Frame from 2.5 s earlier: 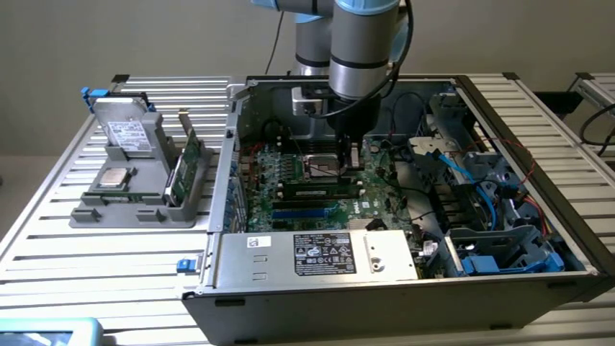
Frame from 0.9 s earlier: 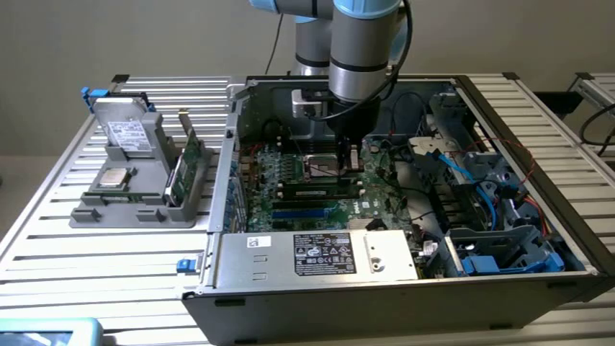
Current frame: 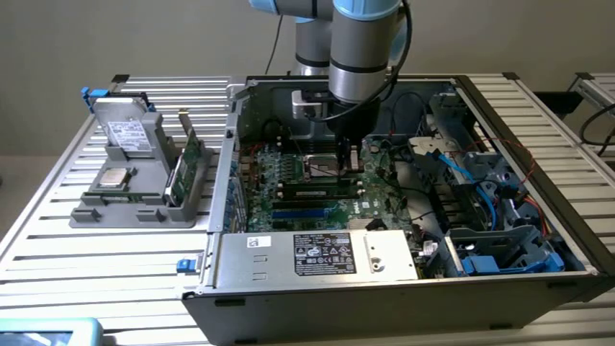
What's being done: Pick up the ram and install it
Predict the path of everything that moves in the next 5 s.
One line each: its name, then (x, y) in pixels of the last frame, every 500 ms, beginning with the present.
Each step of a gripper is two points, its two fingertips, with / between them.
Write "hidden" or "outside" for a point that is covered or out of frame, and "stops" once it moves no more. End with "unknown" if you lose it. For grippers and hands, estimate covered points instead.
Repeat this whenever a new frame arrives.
gripper: (343, 185)/(343, 185) (342, 184)/(342, 184) (337, 183)/(337, 183) (328, 183)/(328, 184) (318, 184)/(318, 184) (309, 184)/(309, 184) stops

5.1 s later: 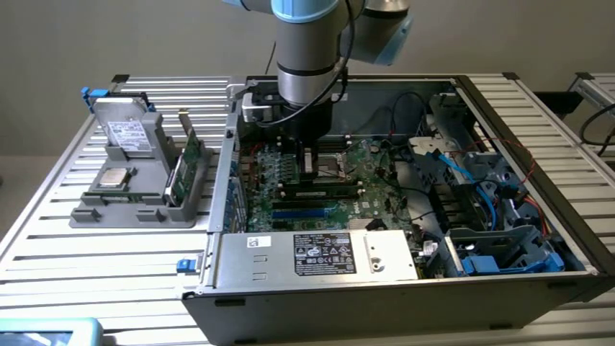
gripper: (306, 186)/(306, 186) (306, 184)/(306, 184) (309, 180)/(309, 180) (315, 180)/(315, 180) (322, 179)/(322, 179) stops

